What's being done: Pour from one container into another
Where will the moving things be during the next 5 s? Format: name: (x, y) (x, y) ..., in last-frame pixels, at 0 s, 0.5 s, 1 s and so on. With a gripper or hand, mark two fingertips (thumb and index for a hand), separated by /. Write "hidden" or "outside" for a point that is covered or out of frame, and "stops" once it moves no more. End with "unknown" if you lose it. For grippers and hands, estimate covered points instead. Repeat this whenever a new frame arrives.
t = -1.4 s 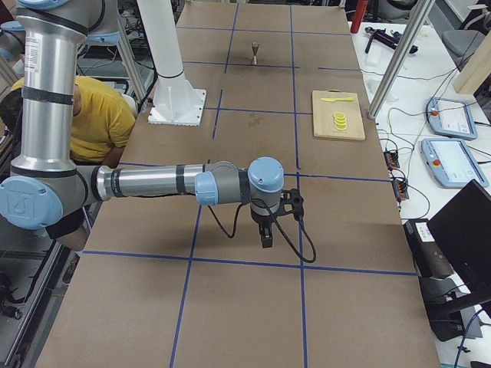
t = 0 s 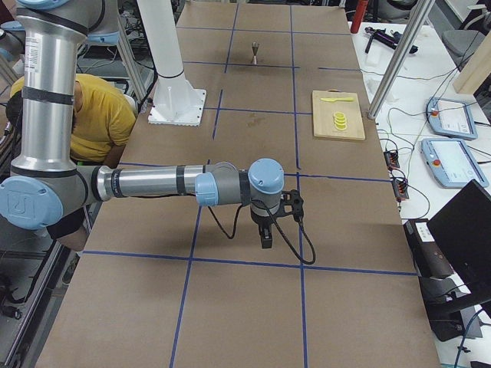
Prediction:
robot's left gripper: outside/(276, 2) outside/(276, 1) outside outside/(283, 1) (289, 15)/(286, 21) (285, 31)/(283, 38) (271, 39)/(271, 47) (262, 40)/(262, 47) (258, 43)/(258, 50) (255, 46)/(255, 54) (254, 49)/(254, 57)

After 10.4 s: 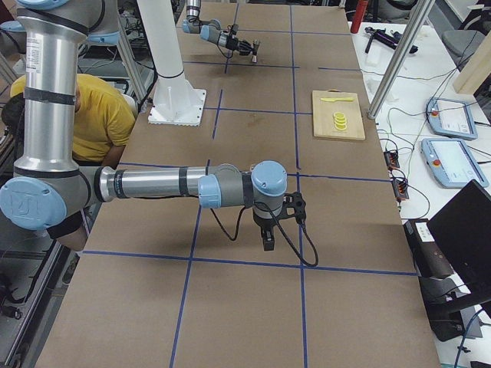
steel jigger: (255, 51) (254, 51) (253, 50) (252, 57) (252, 65) (259, 71) (265, 77) (270, 82) (272, 84) stops
robot's left gripper: (254, 58)/(254, 60) (254, 55)/(254, 57) (253, 56)/(252, 57) (250, 66)/(249, 68) (252, 72)/(250, 74) (261, 76)/(259, 78) (266, 82)/(264, 84) (270, 90)/(267, 92) stops
robot's right gripper: (263, 220)/(267, 246) (264, 216)/(269, 241) (263, 214)/(270, 239) (261, 199)/(269, 224) (262, 178)/(271, 201) (266, 157)/(274, 179) (262, 141)/(266, 161) (262, 138)/(264, 157) (252, 144)/(254, 161) (249, 154)/(248, 170) (249, 157)/(248, 173)

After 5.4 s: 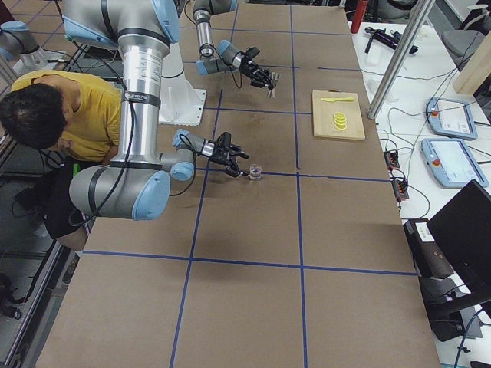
small clear glass cup: (255, 172) (255, 172) (255, 172) (255, 172) (256, 172) (256, 171) (256, 170) (258, 155) (262, 132) (265, 109) (266, 94)
robot's right gripper: (249, 159)/(248, 175) (249, 162)/(248, 177) (253, 165)/(252, 180) (255, 166)/(254, 181) (259, 166)/(258, 181) (260, 169)/(259, 181) (260, 173)/(260, 181) (261, 160)/(261, 169) (266, 140)/(267, 148) (270, 111)/(271, 118) (271, 90)/(272, 96)

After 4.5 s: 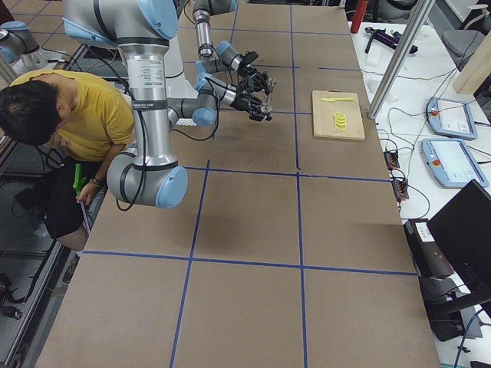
small clear glass cup: (265, 110) (266, 96) (267, 81) (268, 75) (269, 73) (271, 72) (271, 72) (271, 73) stops
hand in image on the left: (54, 140)/(50, 145) (53, 139)/(50, 145) (53, 139)/(50, 145) (54, 139)/(51, 145) (56, 141)/(53, 147) (65, 152)/(67, 156) (67, 165)/(68, 170) (65, 179)/(64, 185) (69, 188)/(68, 194) (74, 195)/(75, 200) (79, 199)/(81, 204)
robot's right gripper: (270, 113)/(271, 120) (271, 92)/(272, 98) (271, 83)/(273, 87) (270, 81)/(272, 84) (272, 78)/(275, 81) (273, 79)/(276, 81) (272, 79)/(276, 80) (272, 81)/(276, 81) (272, 82)/(277, 81) (274, 82)/(279, 80) (276, 81)/(281, 79)

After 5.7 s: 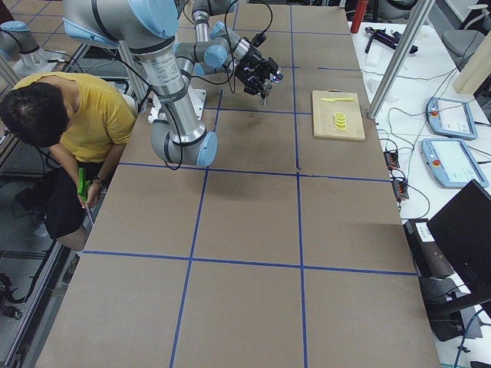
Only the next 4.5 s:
steel jigger: (265, 93) (265, 92) (266, 90) (267, 83) (268, 76) (269, 66) (271, 48) (269, 31) (265, 33) (260, 35)
small clear glass cup: (276, 76) (276, 76) (276, 76) (277, 77) (277, 78) (277, 83) (275, 99) (274, 106) stops
hand in image on the left: (86, 201)/(87, 207) (87, 200)/(87, 206) (88, 199)/(88, 205) (90, 196)/(91, 204) (93, 193)/(94, 204) (94, 193)/(96, 205) (94, 199)/(96, 210) (95, 196)/(98, 205) (92, 191)/(91, 197) (89, 186)/(84, 188)
hand in image (with wristwatch) on the right: (83, 201)/(87, 207) (83, 201)/(87, 207) (82, 200)/(87, 205) (81, 196)/(86, 201) (80, 192)/(85, 197) (79, 190)/(84, 195) (79, 193)/(84, 198) (79, 193)/(84, 199) (79, 190)/(84, 198) (80, 188)/(84, 197)
robot's left gripper: (265, 101)/(262, 103) (265, 100)/(262, 102) (265, 99)/(262, 102) (265, 99)/(262, 101) (266, 92)/(263, 94) (268, 75)/(266, 77) (271, 54)/(269, 56) (268, 38)/(267, 40) (265, 34)/(264, 36) (258, 42)/(257, 43)
robot's right gripper: (277, 83)/(282, 79) (277, 82)/(282, 79) (277, 78)/(282, 75) (276, 71)/(281, 72) (278, 75)/(282, 79) (279, 87)/(282, 92) (277, 103)/(279, 109) (277, 108)/(278, 115) stops

